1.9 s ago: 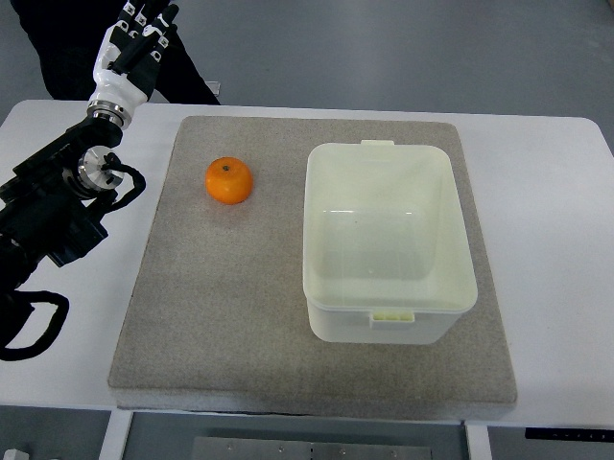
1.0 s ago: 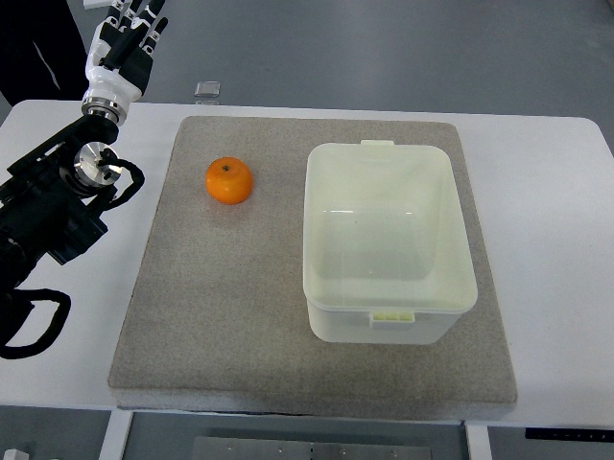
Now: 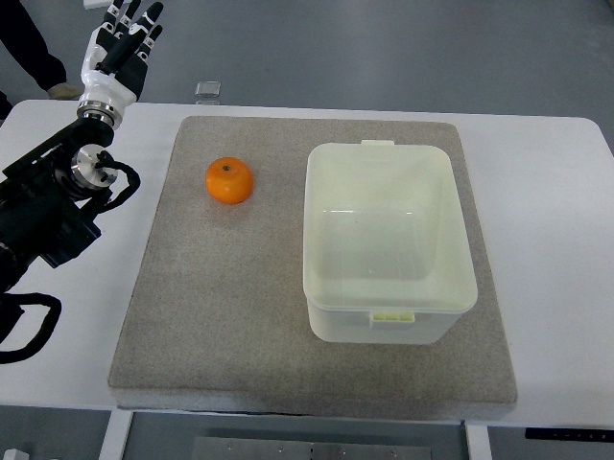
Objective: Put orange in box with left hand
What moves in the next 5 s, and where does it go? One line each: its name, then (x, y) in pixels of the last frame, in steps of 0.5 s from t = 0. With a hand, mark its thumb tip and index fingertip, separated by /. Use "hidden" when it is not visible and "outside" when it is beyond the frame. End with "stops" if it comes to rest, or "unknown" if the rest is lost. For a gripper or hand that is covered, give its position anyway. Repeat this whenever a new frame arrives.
orange: (229, 180) (229, 180) (229, 180) (229, 180) (229, 180) (229, 180) (229, 180) (229, 180) (228, 181) (226, 182) (214, 191)
black and white robot hand: (160, 4)/(121, 0) (172, 1)/(120, 0) (201, 28)/(160, 0) (237, 89)/(242, 18) (234, 134)/(276, 68) (219, 163)/(276, 113) (206, 183)/(270, 145) (198, 198)/(262, 165) (196, 205)/(259, 171) (195, 213)/(257, 179) (196, 215)/(240, 191)

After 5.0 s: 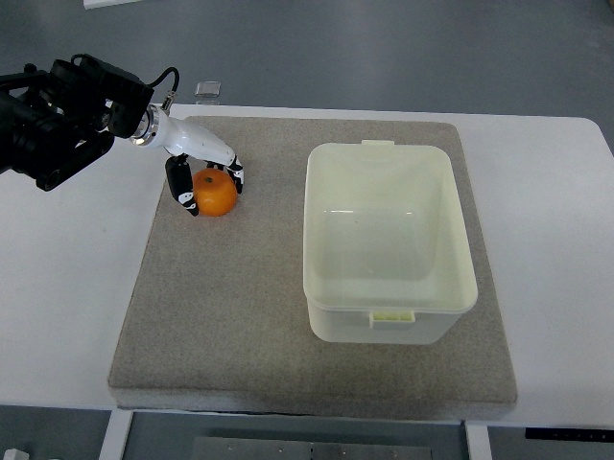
orange: (214, 192) (216, 181) (224, 123) (276, 77) (333, 108) (365, 174) (386, 228) (385, 238) (384, 264) (383, 283) (383, 283)
black and white robot hand: (196, 215)/(240, 192) (200, 204)/(242, 180) (212, 149)/(253, 119) (262, 108)/(307, 72) (313, 139)/(367, 105) (340, 201)/(399, 179) (357, 251)/(419, 238) (356, 244)/(422, 227) (346, 206)/(427, 177) (326, 168)/(413, 123) (281, 126)/(341, 62)

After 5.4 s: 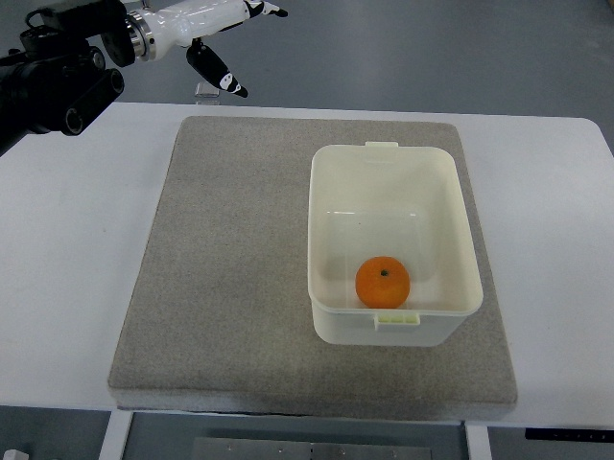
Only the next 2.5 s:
black and white robot hand: (247, 95)/(287, 14) (234, 103)/(242, 19) (227, 70)/(200, 0) (200, 61)/(168, 18) (177, 53)/(140, 32) (174, 48)/(137, 29)

